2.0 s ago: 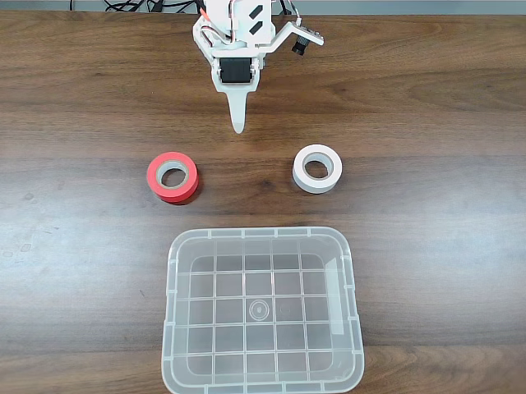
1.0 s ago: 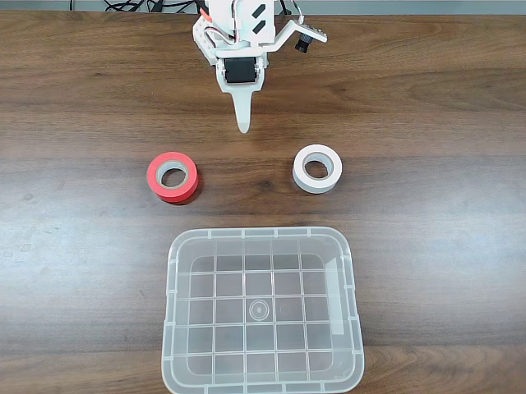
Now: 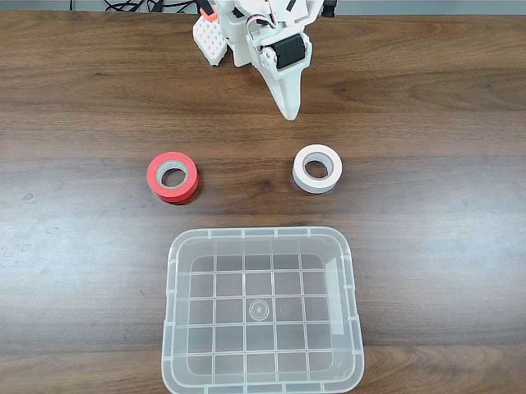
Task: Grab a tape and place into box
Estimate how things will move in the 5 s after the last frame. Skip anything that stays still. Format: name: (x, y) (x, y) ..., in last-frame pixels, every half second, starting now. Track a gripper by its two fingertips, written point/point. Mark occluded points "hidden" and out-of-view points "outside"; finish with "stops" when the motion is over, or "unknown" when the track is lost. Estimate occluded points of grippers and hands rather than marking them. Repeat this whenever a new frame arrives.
white tape roll: (317, 169) (317, 169) (317, 169) (317, 169) (317, 169) (317, 166) (320, 158) (313, 163) (287, 203) (272, 265) (256, 302)
gripper: (290, 121)/(290, 121) (305, 126)/(305, 126) (301, 149)/(301, 149) (298, 147)/(310, 163) (299, 139)/(314, 158) (301, 147)/(304, 151) (306, 141)/(309, 145) (297, 140)/(301, 144) (271, 202)/(274, 206) (258, 274)/(261, 279) (255, 277)/(258, 286)

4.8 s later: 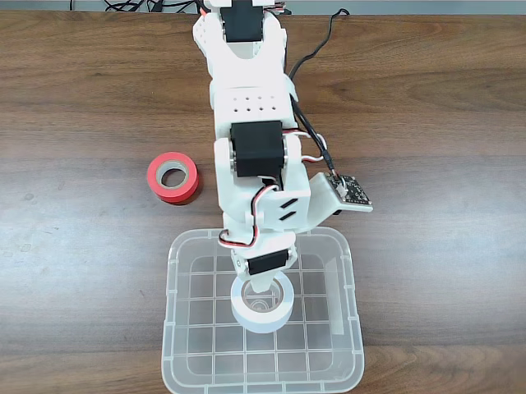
white tape roll: (262, 301) (246, 304) stops
gripper: (255, 277)/(257, 283) (255, 279)/(261, 296) (262, 243)/(263, 247) (274, 140)/(274, 140) (256, 113)/(257, 113) (253, 129)/(253, 129) (241, 136)/(241, 136) stops

